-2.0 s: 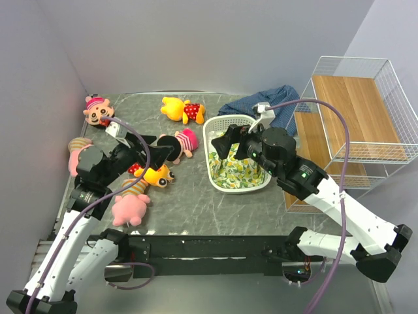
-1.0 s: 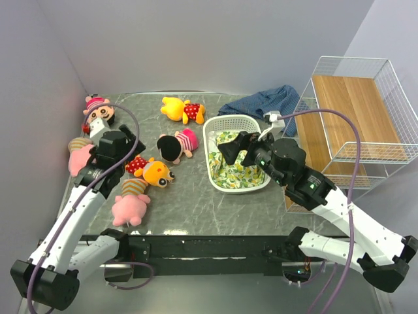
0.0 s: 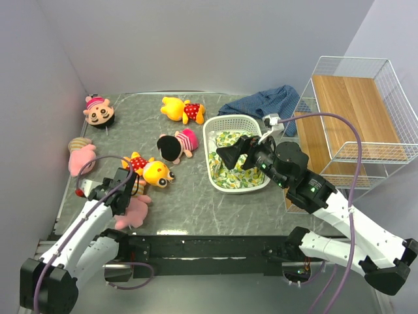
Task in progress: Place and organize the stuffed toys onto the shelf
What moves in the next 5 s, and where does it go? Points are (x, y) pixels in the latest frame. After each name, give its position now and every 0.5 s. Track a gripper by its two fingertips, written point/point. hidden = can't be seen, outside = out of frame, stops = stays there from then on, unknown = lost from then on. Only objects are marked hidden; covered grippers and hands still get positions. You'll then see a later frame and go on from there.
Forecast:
pink pig plush with striped shirt: (133, 205) (136, 203) (136, 203) (136, 204) (133, 190) (132, 156) (171, 147) (172, 143) (174, 141) (187, 118) (227, 81)
robot's left gripper: (120, 206)/(125, 190) (122, 198)/(122, 198) (120, 197)/(122, 186) (124, 209)/(128, 192) (128, 202)/(128, 202) (126, 165)/(126, 165) (161, 153)/(161, 153) (164, 149)/(164, 149) (165, 146)/(165, 146) (160, 143)/(168, 143) (141, 138)/(159, 139)
robot's right gripper: (218, 149)/(237, 144) (215, 150)/(234, 145) (212, 154)/(231, 148) (213, 155)/(231, 148) (213, 156)/(232, 149) (206, 154)/(220, 143) (190, 147)/(199, 141) (183, 147)/(189, 143) (181, 145)/(187, 142) (184, 136)/(184, 136) (226, 88)/(226, 88)

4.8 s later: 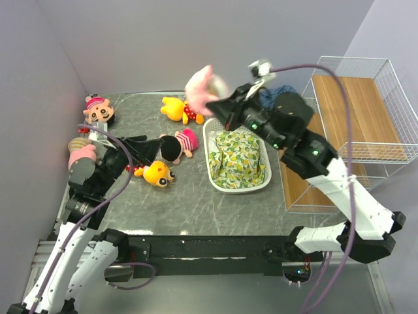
pink pig plush with striped shirt: (206, 90) (271, 61) (332, 65) (354, 77) (357, 80) stops
robot's left gripper: (146, 136)/(162, 138) (134, 141)/(154, 142) (134, 141)/(154, 143) (134, 142)/(154, 143) (133, 142)/(153, 143) (132, 141)/(153, 143) (130, 142)/(151, 142) (120, 159)/(139, 146) (76, 167)/(84, 144) (82, 172)/(86, 150) (84, 168)/(85, 159)
robot's right gripper: (208, 103)/(208, 103) (261, 78)/(261, 78) (309, 77)/(309, 77) (327, 86)/(332, 85) (332, 91)/(344, 89) (322, 88)/(345, 84) (312, 87)/(341, 82) (262, 95)/(286, 90) (223, 129)/(241, 120) (230, 131)/(247, 118) (230, 133)/(247, 120)

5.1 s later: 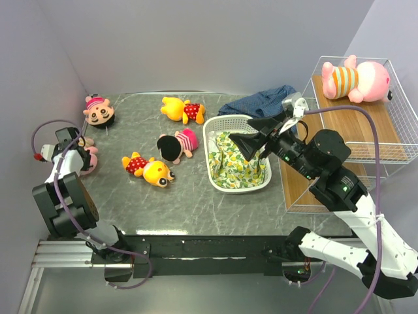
pink pig plush with striped shirt: (84, 156) (101, 139) (133, 111) (167, 122) (174, 127) (182, 123) (217, 97) (263, 70) (307, 82) (351, 95) (369, 108)
robot's left gripper: (85, 164)/(85, 164) (83, 138)/(83, 138) (123, 126)/(123, 126) (151, 138)/(151, 138) (156, 141)/(156, 141) (158, 144)/(158, 144) (152, 135)/(160, 144) (140, 135)/(154, 138) stops
robot's right gripper: (230, 133)/(247, 120) (224, 137)/(239, 124) (214, 130)/(226, 122) (196, 132)/(204, 128) (192, 131)/(194, 127) (191, 128)/(191, 128) (196, 114)/(196, 114) (266, 73)/(266, 73) (314, 82)/(314, 82) (367, 89)/(367, 89) (352, 109)/(352, 109)

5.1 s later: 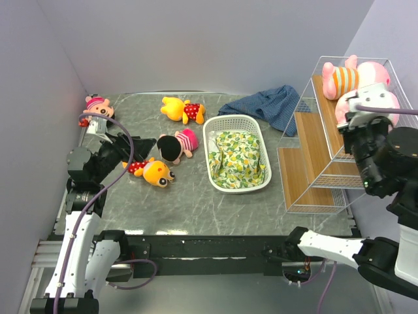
robot's left gripper: (139, 137)/(155, 139) (139, 137)/(155, 139) (139, 137)/(155, 139) (139, 137)/(154, 139) (139, 137)/(154, 139) (139, 137)/(154, 139) (125, 149)/(139, 136) (121, 175)/(132, 155) (123, 156)/(136, 140) (159, 143)/(178, 136) (162, 147)/(175, 143)
robot's right gripper: (348, 113)/(348, 113) (342, 120)/(349, 117) (339, 121)/(360, 115) (331, 114)/(352, 108) (329, 105)/(343, 100) (328, 101)/(348, 96) (311, 89)/(338, 85) (234, 124)/(252, 117) (213, 137)/(228, 129) (212, 141)/(227, 133) (215, 141)/(229, 132)

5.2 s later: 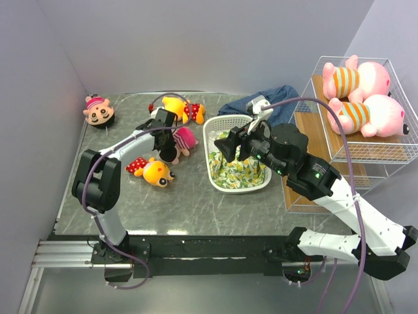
black-haired doll in pink stripes: (177, 145) (173, 140) (185, 128) (189, 136) (192, 136) (215, 123) (259, 114) (299, 120) (315, 126) (322, 128) (323, 129)
robot's left gripper: (165, 146)/(170, 145) (163, 139)/(163, 139) (173, 130)/(173, 130) (179, 136)/(179, 136) (177, 136)/(178, 138) (163, 130)/(175, 135) (151, 134)/(169, 140) (151, 135)/(169, 142) (150, 135)/(168, 142) (149, 135)/(167, 142) (146, 134)/(165, 140)
robot's right gripper: (215, 141)/(229, 132) (211, 141)/(225, 132) (214, 134)/(226, 129) (202, 134)/(212, 130) (198, 134)/(198, 134) (212, 123)/(212, 123) (245, 117)/(245, 117) (283, 121)/(283, 121) (296, 126)/(301, 124) (303, 127)/(312, 122) (296, 127)/(305, 123)

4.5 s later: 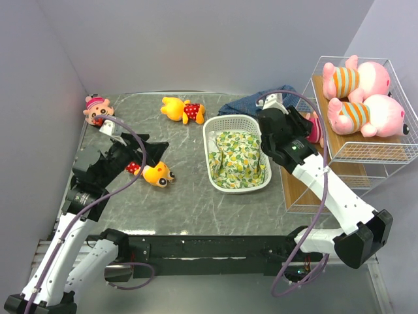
black-haired doll in pink stripes: (99, 112) (99, 112) (99, 112) (99, 112) (99, 112) (104, 113) (144, 108) (189, 132) (203, 169) (202, 185) (200, 190)
robot's left gripper: (149, 135)/(167, 142) (145, 134)/(164, 140) (116, 137)/(138, 128) (91, 122)/(106, 105) (97, 117)/(109, 103) (103, 118)/(103, 118) (128, 106)/(128, 106) (175, 133)/(175, 133) (182, 168)/(182, 168) (183, 180)/(183, 180) (183, 183)/(183, 183)
robot's right gripper: (303, 127)/(312, 123) (294, 128)/(303, 122) (244, 131)/(257, 123) (220, 156)/(236, 143) (215, 159)/(231, 144) (211, 160)/(227, 146) (212, 157)/(227, 141) (221, 170)/(230, 146) (235, 195)/(234, 172) (223, 198)/(218, 176) (224, 205)/(217, 184)

